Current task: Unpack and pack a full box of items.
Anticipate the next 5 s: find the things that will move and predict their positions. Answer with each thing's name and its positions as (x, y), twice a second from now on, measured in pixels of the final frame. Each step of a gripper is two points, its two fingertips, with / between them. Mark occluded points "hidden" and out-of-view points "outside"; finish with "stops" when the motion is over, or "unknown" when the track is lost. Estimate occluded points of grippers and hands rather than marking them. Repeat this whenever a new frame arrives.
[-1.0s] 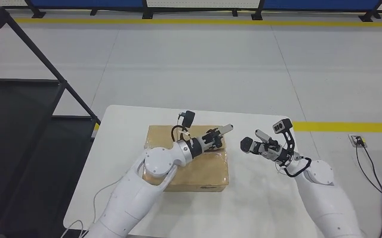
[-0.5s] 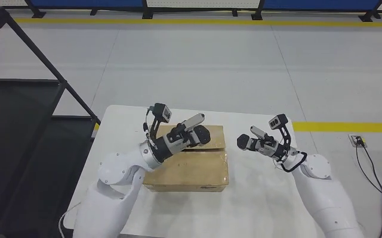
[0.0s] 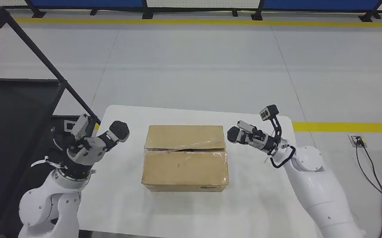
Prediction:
robot's left gripper: (128, 125)/(84, 116) (148, 136)/(125, 122) (167, 138)/(159, 122) (173, 141)/(169, 124) (175, 146)/(173, 127) (177, 149)/(176, 131) (177, 149)/(175, 131) (174, 147)/(172, 129) (147, 139)/(131, 123) (128, 143)/(106, 128) (123, 146)/(98, 133)
robot's right gripper: (240, 122)/(228, 133) (200, 124)/(207, 129) (199, 134)/(212, 136) (204, 143)/(217, 141) (209, 135)/(220, 135) (197, 135)/(211, 135) (204, 126)/(216, 142) (207, 131)/(218, 144) (191, 134)/(205, 146) (172, 141)/(189, 150) (151, 140)/(170, 151)

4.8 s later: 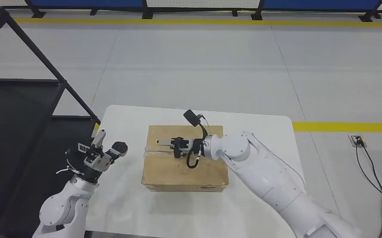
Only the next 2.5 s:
robot's left gripper: (125, 145)/(102, 131) (124, 147)/(99, 134) (127, 147)/(103, 133) (133, 145)/(111, 129) (137, 142)/(118, 126) (140, 140)/(122, 123)
robot's right gripper: (158, 141)/(177, 150) (138, 142)/(158, 152) (128, 149)/(149, 158) (144, 147)/(164, 154) (166, 142)/(182, 150) (189, 140)/(205, 150)

